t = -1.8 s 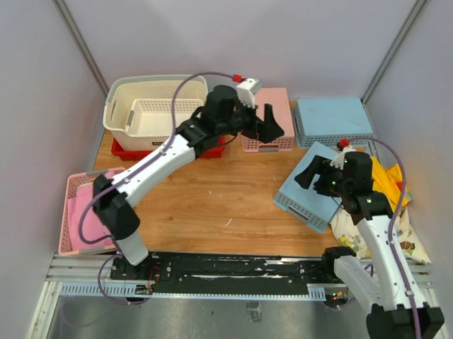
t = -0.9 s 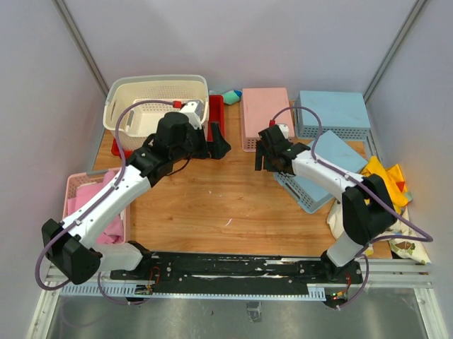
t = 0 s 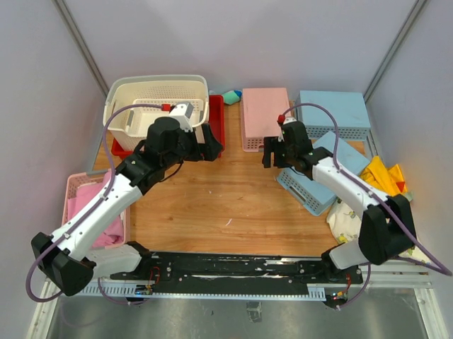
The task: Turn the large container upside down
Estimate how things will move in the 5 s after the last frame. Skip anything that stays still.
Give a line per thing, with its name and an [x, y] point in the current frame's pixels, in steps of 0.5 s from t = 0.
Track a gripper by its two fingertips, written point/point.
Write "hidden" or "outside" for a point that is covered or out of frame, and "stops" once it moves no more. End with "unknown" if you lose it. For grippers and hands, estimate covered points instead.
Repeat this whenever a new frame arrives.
small white perforated basket: [164, 121] [164, 121] [164, 121] [164, 121] [164, 121] [166, 121] [161, 121] [164, 104] [159, 76] [200, 75] [237, 130]
light blue basket: [323, 173] [326, 165] [329, 161] stops
robot's left gripper: [197, 144]/[221, 145] [199, 145]/[222, 146] [193, 141]/[218, 141] [180, 107]/[204, 105] [178, 112]/[198, 109] [191, 126]/[209, 125] [196, 135]/[204, 135] [194, 110]/[196, 110] [186, 84]/[188, 84] [214, 98]/[216, 99] [246, 158]/[246, 159]
robot's right gripper: [264, 161]/[282, 160] [268, 171]/[288, 169] [265, 151]/[284, 151] [282, 178]/[303, 178] [292, 182]/[314, 183] [293, 188]/[315, 188] [289, 190]/[311, 190] [286, 187]/[307, 187] [285, 184]/[306, 185] [304, 162]/[327, 164] [334, 159]/[360, 166]

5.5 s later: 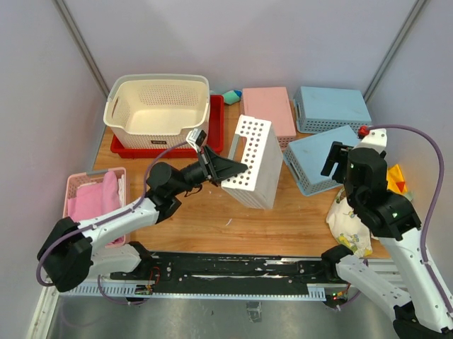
small white perforated basket: [253, 162] [240, 183] [231, 196] [229, 195] [238, 195] [234, 196] [228, 196] [221, 202] [219, 206] [243, 210] [248, 211]
robot's left gripper: [248, 166]/[247, 165] [223, 185]/[222, 183] [213, 198]/[212, 186] [201, 201]/[217, 193] [212, 195]/[230, 193] [213, 185]/[228, 184] [197, 180]/[215, 174] [171, 180]/[194, 172] [173, 187]/[197, 183] [203, 207]/[223, 206] [211, 202]/[231, 201]
robot's right gripper: [330, 157]/[356, 162] [320, 161]/[346, 164] [302, 168]/[326, 170] [291, 172]/[314, 172] [290, 172]/[312, 173] [291, 170]/[314, 170] [263, 180]/[280, 176] [265, 195]/[283, 192] [270, 192]/[290, 190] [273, 198]/[294, 197] [269, 215]/[287, 217]

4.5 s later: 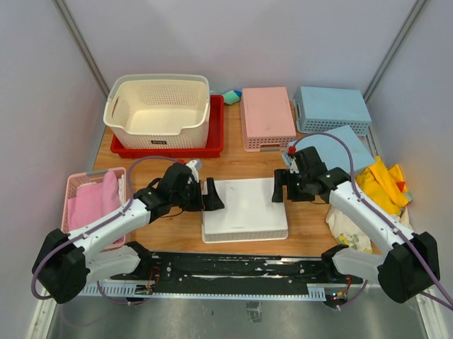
large cream laundry basket: [157, 112] [157, 112] [157, 112] [157, 112] [157, 112] [157, 112] [157, 112] [157, 112] [157, 112] [160, 104] [172, 80]
small white perforated basket: [245, 210] [248, 211] [269, 216] [301, 223] [299, 221] [301, 220] [305, 220] stops
robot's left gripper: [204, 207]/[224, 206] [212, 201]/[232, 201] [235, 203]/[253, 205] [262, 216]/[279, 220] [264, 205]/[282, 209] [259, 219]/[278, 224] [253, 212]/[274, 222] [205, 116]/[232, 118] [200, 110]/[216, 112] [204, 99]/[206, 100] [191, 82]/[193, 82]
robot's right gripper: [273, 200]/[293, 199] [270, 216]/[288, 217] [291, 221]/[313, 225] [305, 205]/[329, 210] [308, 190]/[334, 195] [309, 185]/[335, 190] [315, 177]/[341, 182] [308, 169]/[333, 174] [305, 173]/[329, 178] [300, 173]/[323, 177] [297, 172]/[320, 176]

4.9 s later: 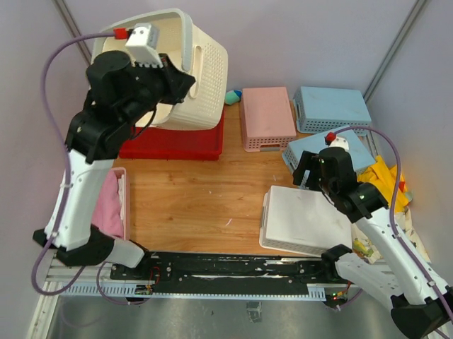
large cream laundry basket: [164, 71] [225, 146] [228, 164] [223, 171] [227, 171] [229, 168] [229, 168] [227, 163] [229, 171] [225, 169] [194, 171]
robot's left gripper: [192, 77]/[194, 78] [216, 133]/[217, 133] [204, 155]/[204, 154] [195, 165]/[193, 162] [176, 146]/[184, 139] [195, 120]/[212, 120] [210, 116]/[237, 118] [185, 125]/[214, 126] [179, 128]/[206, 128] [189, 136]/[203, 137] [160, 143]/[173, 141]
robot's right gripper: [296, 172]/[319, 176] [323, 149]/[350, 155] [309, 140]/[335, 143] [275, 158]/[291, 162] [275, 154]/[288, 158] [277, 153]/[291, 157] [282, 155]/[299, 159] [281, 155]/[298, 159] stops

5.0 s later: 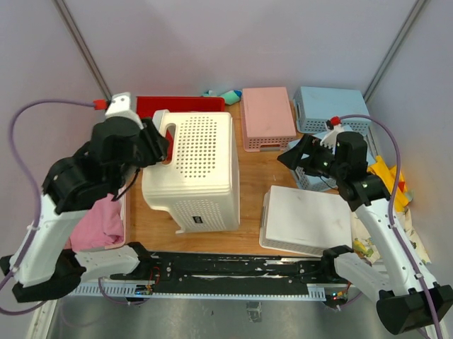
large cream laundry basket: [192, 172] [174, 191] [168, 191] [171, 190] [176, 187] [183, 180] [190, 172] [202, 165] [212, 161] [229, 168] [231, 181]
small white perforated basket: [306, 220] [306, 220] [306, 220] [306, 220] [306, 220] [306, 220] [306, 220] [306, 220] [306, 220] [316, 219] [321, 218]
robot's left gripper: [156, 142]/[169, 140] [143, 166]/[150, 162] [137, 166]/[143, 161] [138, 164]/[144, 160] [140, 160]/[146, 156] [156, 149]/[163, 145] [162, 144]/[169, 140] [174, 137]/[180, 134] [179, 140]/[188, 135] [183, 170]/[202, 162] [159, 199]/[183, 188]
robot's right gripper: [279, 157]/[296, 161] [269, 161]/[282, 166] [235, 172]/[239, 177] [215, 161]/[210, 166] [216, 166]/[206, 170] [223, 170]/[220, 169] [220, 161]/[224, 160] [225, 152]/[234, 149] [228, 145]/[240, 142] [221, 139]/[226, 131] [201, 158]/[205, 152]

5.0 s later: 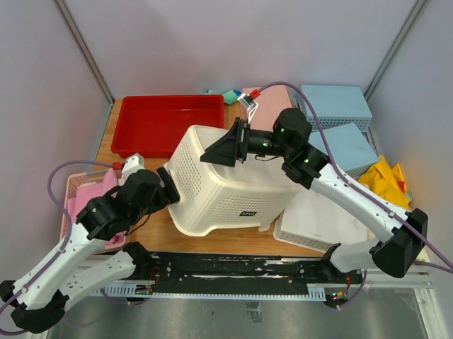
large cream laundry basket: [230, 183] [217, 190] [217, 191] [220, 184] [220, 184] [220, 184] [210, 195] [213, 195] stops
red plastic tray: [169, 126] [169, 126] [169, 126] [169, 126] [169, 126] [169, 126] [169, 126] [169, 126] [167, 125] [178, 118] [209, 112]
robot's left gripper: [158, 200]/[182, 189] [142, 211]/[166, 197] [142, 209]/[160, 195] [151, 193]/[161, 176] [156, 144]/[181, 131] [181, 103]/[206, 97] [198, 110]/[219, 107] [210, 119]/[227, 119] [217, 122]/[221, 122] [213, 96]/[216, 96] [211, 53]/[211, 53]
robot's right gripper: [200, 159]/[203, 153] [186, 168]/[187, 160] [183, 176]/[185, 169] [182, 197]/[190, 193] [260, 138]/[278, 138] [259, 164]/[273, 166] [254, 188]/[269, 188] [283, 173]/[305, 176] [280, 174]/[301, 178] [277, 171]/[297, 175] [273, 169]/[293, 172]

